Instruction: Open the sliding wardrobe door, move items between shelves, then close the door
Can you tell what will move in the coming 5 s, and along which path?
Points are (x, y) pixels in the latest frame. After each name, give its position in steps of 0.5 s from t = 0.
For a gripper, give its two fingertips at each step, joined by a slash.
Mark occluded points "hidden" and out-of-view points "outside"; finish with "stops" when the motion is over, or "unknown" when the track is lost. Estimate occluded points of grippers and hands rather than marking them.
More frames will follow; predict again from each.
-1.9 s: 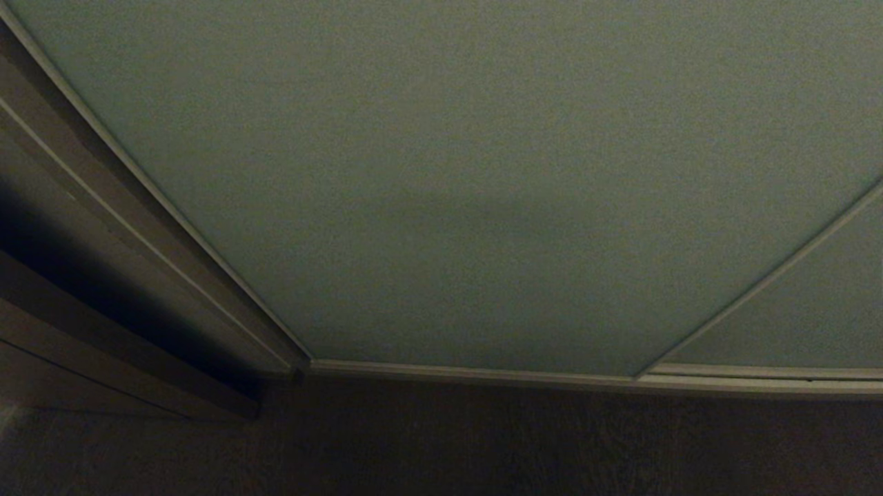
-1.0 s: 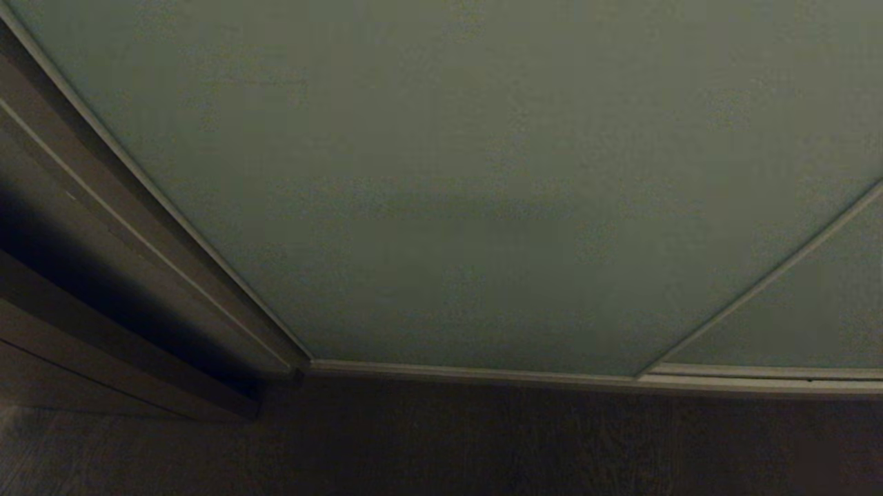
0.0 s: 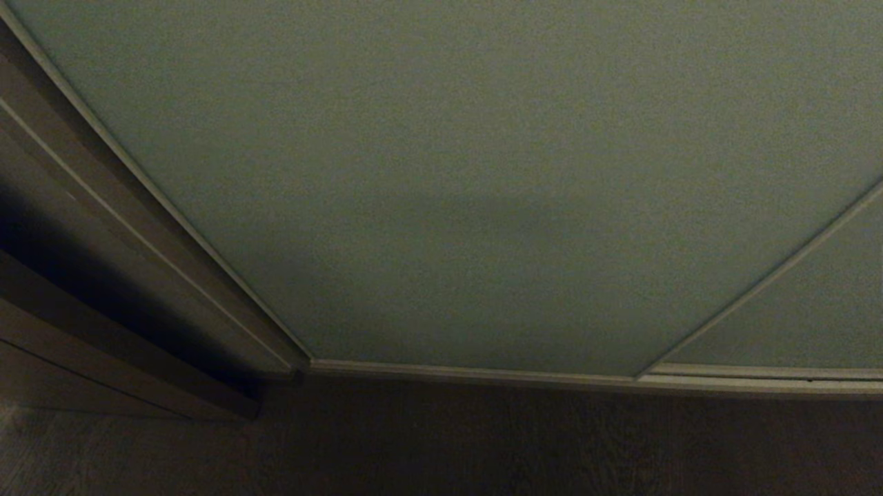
pale green sliding wardrobe door: (466, 165) (466, 165) (466, 165) (466, 165) (466, 165) (466, 165) (467, 165) (471, 165) (479, 166) (495, 168) (508, 170)

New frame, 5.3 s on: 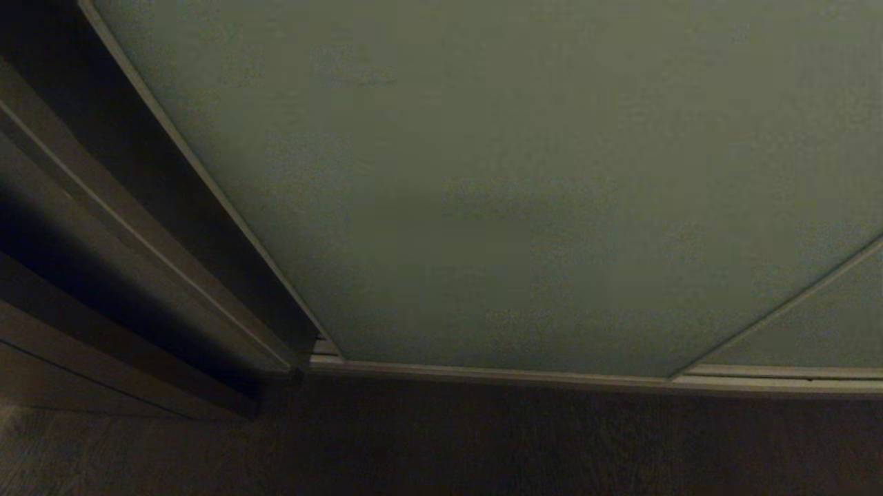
pale green sliding wardrobe door: (513, 171) (546, 174) (579, 177) (622, 182) (684, 190) (742, 217) (782, 254) (800, 295) (809, 321) (817, 333) (821, 338)
robot's left gripper: outside outside outside outside outside outside (195, 75)/(197, 75) (31, 336)/(33, 336) outside outside outside

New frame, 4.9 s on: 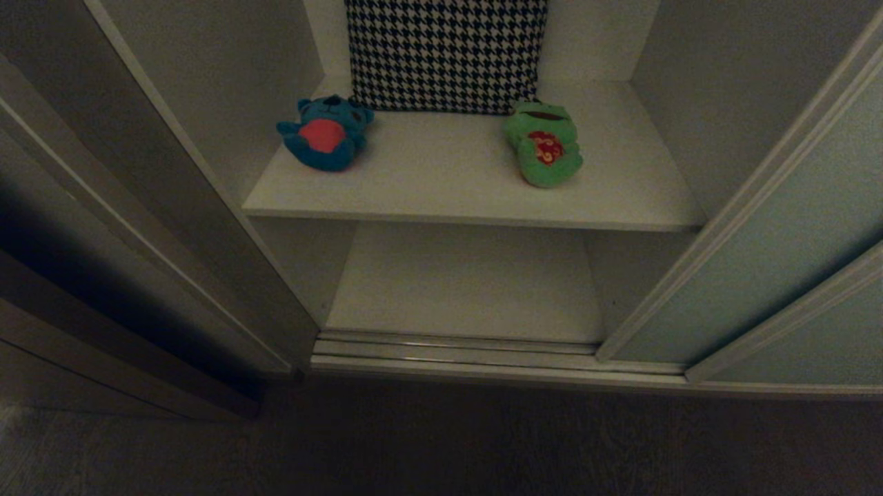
robot's left gripper: outside outside outside (88, 78)/(90, 79) (279, 95)/(280, 95) (304, 115)/(338, 112) (283, 104)/(335, 100) (282, 121)/(338, 116) (290, 135)/(345, 128) (301, 144)/(354, 135) (328, 145)/(349, 141)

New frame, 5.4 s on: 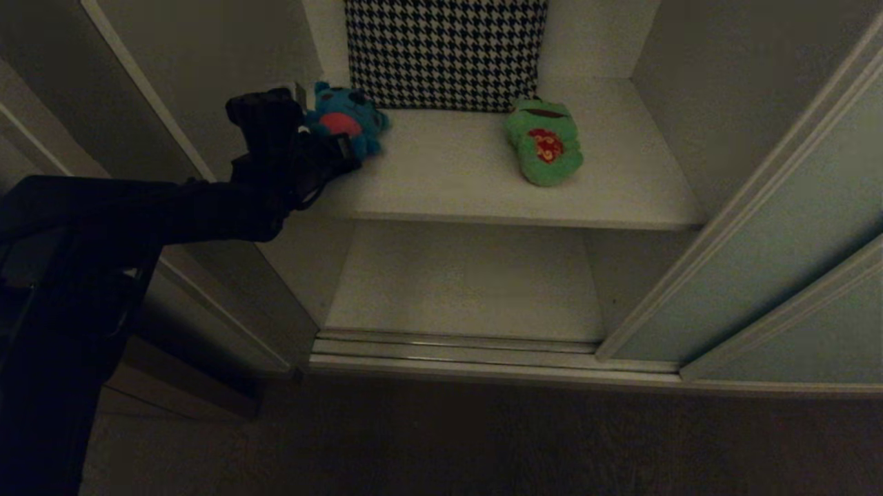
blue plush koala with pink belly: (344, 123) (270, 106) (196, 89) (164, 220) (138, 373) (113, 495) (107, 495) stops
robot's left gripper: (334, 134)/(343, 133) (302, 52)/(313, 50) (188, 70)/(203, 68) (16, 390)/(33, 396) outside outside outside stops

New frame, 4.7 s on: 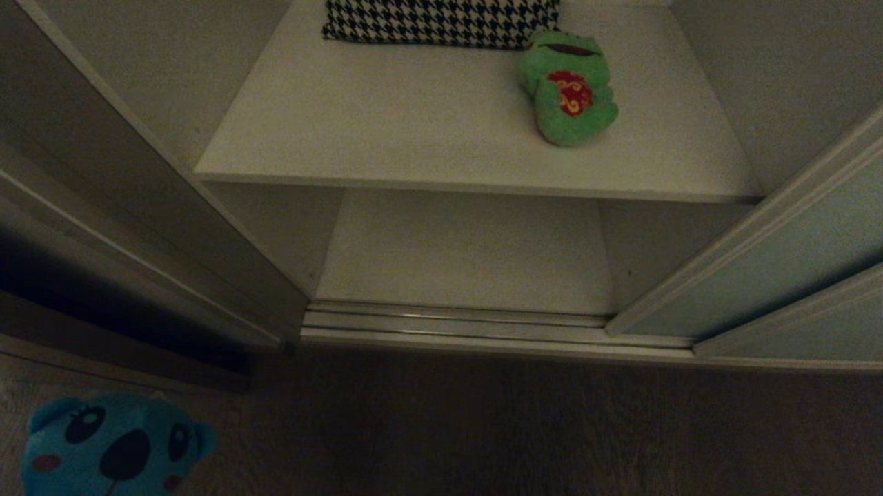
pale green sliding wardrobe door: (822, 327) (825, 320) (826, 311) (826, 300) stops
blue plush koala with pink belly: (103, 492) (103, 492) (103, 492) (104, 492) (108, 492) (121, 448) (207, 338) (298, 237) (315, 203) (333, 170) (340, 152)
robot's left gripper: outside outside outside outside outside outside (192, 352)/(204, 356) (289, 234)/(299, 236) (315, 194)/(325, 195) (330, 181)/(340, 182) (334, 169)/(344, 169)

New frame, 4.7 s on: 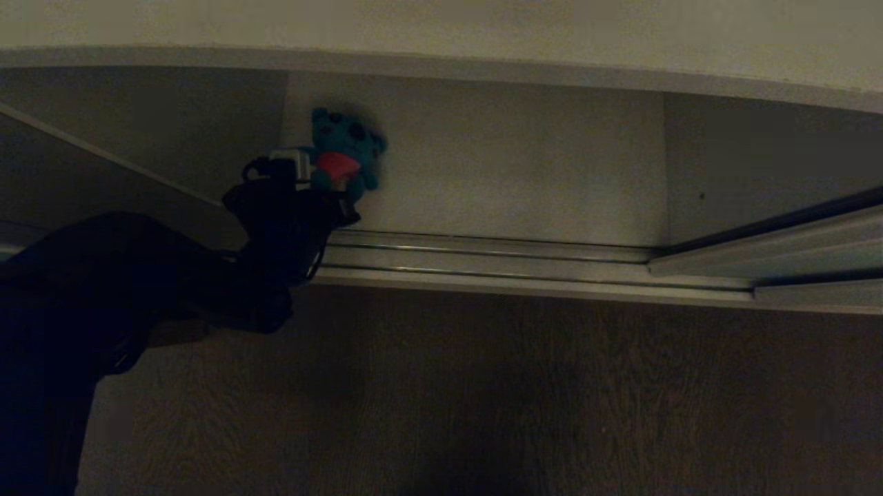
blue plush koala with pink belly: (341, 154) (340, 150) (338, 146) (335, 143) (325, 142) (322, 142) (320, 142) (316, 142) (317, 143) (324, 155) (338, 185)
robot's left gripper: (332, 174)/(341, 174) (334, 165)/(344, 165) (321, 166)/(353, 165) (299, 145)/(348, 143) (290, 140)/(319, 140) (218, 177)/(220, 177) (4, 414)/(5, 415) outside outside stops

